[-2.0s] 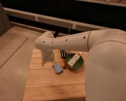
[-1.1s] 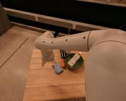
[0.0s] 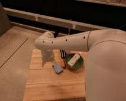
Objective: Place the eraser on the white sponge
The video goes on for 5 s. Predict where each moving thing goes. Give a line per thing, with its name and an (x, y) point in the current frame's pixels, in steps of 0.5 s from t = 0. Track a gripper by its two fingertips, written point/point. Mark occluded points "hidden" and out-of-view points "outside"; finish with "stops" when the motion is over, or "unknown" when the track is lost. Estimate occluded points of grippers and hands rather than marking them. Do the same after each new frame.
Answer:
robot's right gripper: (44, 67)/(56, 65) (43, 66)/(55, 65) (42, 57)/(52, 53) (42, 57)/(53, 53) (51, 56)/(60, 52) (54, 54)/(64, 50) (55, 55)/(65, 52) (57, 53)/(65, 50) (56, 53)/(64, 51) (59, 55)/(68, 53) (59, 54)/(67, 52)

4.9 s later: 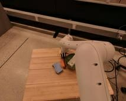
black and white striped eraser: (63, 53) (63, 53) (62, 53) (57, 50) (53, 49) (50, 52) (50, 56) (51, 58) (52, 59) (54, 62) (56, 66)
robot's right gripper: (60, 54)/(68, 53) (58, 55)/(66, 54) (61, 56)/(64, 56) (60, 52)/(60, 52) (52, 52)/(53, 51) (51, 54)/(51, 54) (51, 59)/(51, 59) (52, 59)/(53, 59) (52, 61)/(53, 61) (54, 63)/(55, 63) (56, 68)/(57, 67)

